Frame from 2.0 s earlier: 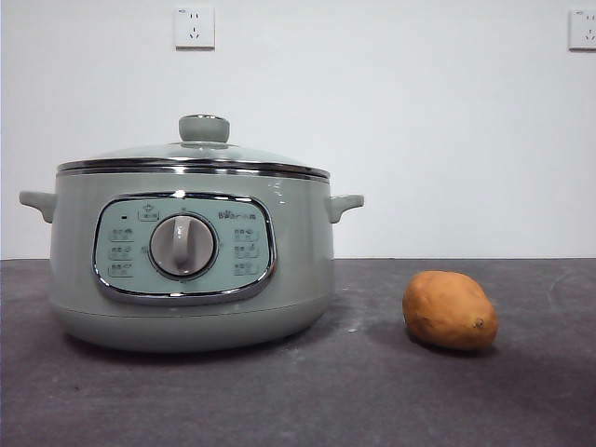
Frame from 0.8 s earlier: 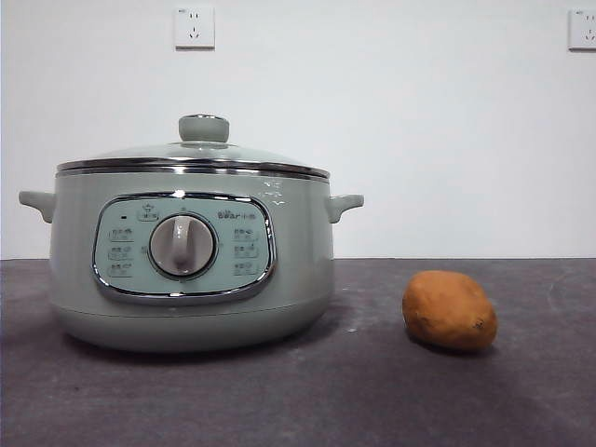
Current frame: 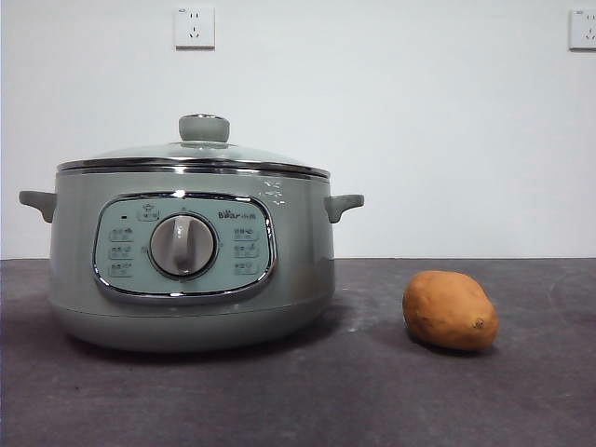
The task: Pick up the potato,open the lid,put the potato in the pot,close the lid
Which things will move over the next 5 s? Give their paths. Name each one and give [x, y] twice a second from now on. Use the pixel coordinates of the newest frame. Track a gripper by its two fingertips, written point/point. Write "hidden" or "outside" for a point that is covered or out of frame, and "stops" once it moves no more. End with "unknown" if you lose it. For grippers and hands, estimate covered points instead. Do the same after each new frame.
orange-brown potato: [450, 310] [450, 310] [450, 310] [455, 311] [488, 237] [545, 126] [554, 118] [552, 117] [457, 82] [308, 62] hidden
glass pot lid with knob: [195, 154] [195, 154] [195, 154] [195, 154] [195, 154] [195, 154] [195, 154] [195, 154] [170, 28] hidden hidden
left gripper: outside outside outside outside [48, 12]/[107, 0] [140, 64]/[197, 30] [176, 138]/[235, 123] [183, 133]/[230, 128] outside outside outside
right gripper: outside [565, 63]/[594, 98] [443, 176]/[523, 196] [407, 283]/[495, 283] [437, 235]/[532, 224] [492, 123]/[585, 105] [502, 115]/[594, 98] [500, 115]/[594, 97] [412, 68]/[509, 79] [259, 72]/[330, 95] [192, 215]/[258, 226]

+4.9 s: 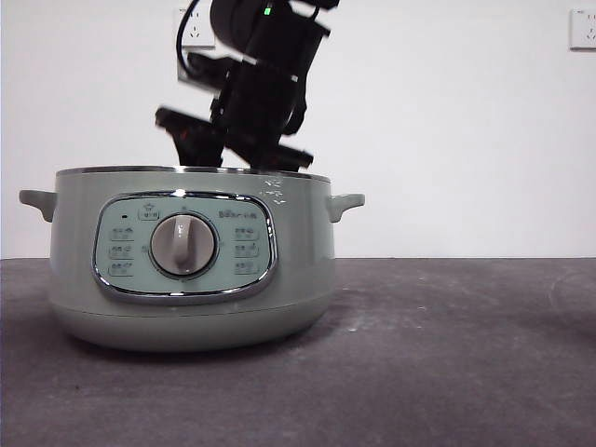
glass pot lid with knob: hidden hidden hidden hidden [156, 20] [179, 86] [186, 133] [192, 145] [194, 152] stops
left gripper: outside outside outside outside outside [182, 81]/[230, 81] [177, 101]/[225, 99] [181, 117]/[229, 113] [182, 128]/[230, 124] [179, 132]/[228, 129] [166, 108]/[223, 93]
right gripper: [193, 212]/[258, 223] [186, 230]/[260, 240] [178, 207]/[255, 222] outside outside outside outside outside outside outside outside

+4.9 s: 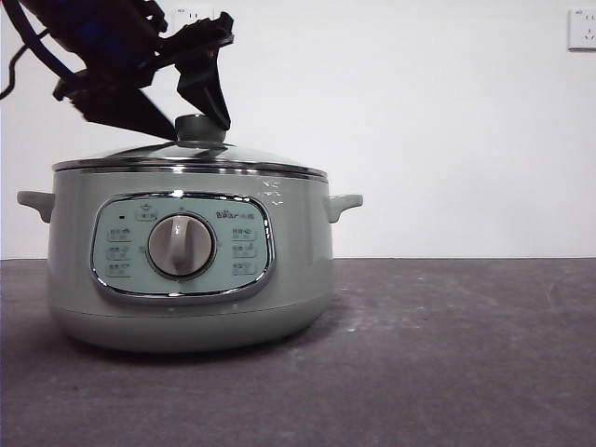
left gripper: [176, 139]/[227, 129] [143, 33]/[211, 6] outside outside [59, 23]/[65, 17] outside outside outside outside outside outside

